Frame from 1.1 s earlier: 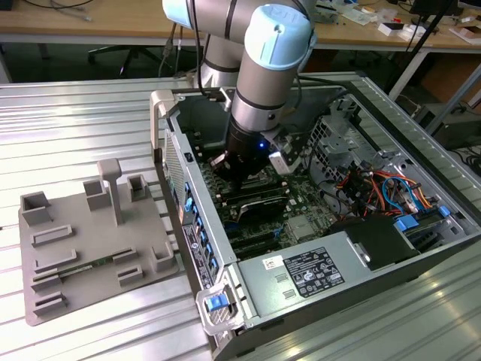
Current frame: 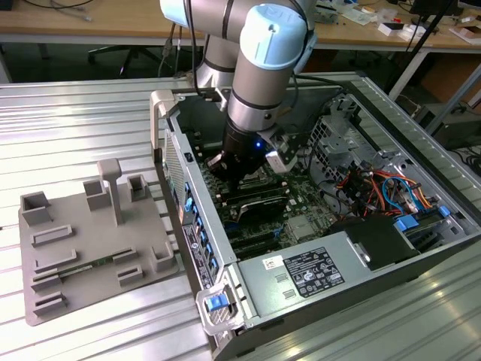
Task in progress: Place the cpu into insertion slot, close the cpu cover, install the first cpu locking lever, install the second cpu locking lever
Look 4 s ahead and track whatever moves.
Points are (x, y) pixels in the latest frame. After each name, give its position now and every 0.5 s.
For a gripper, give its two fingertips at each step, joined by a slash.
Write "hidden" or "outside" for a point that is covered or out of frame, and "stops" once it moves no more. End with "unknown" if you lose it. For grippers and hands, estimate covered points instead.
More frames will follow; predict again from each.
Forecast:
gripper: (234, 185)/(234, 185) (234, 185)/(234, 185) (234, 185)/(234, 185) (235, 184)/(234, 184) (241, 182)/(241, 182) (248, 179)/(248, 179) (252, 176)/(252, 176) (255, 172)/(254, 172) (256, 169)/(255, 169)

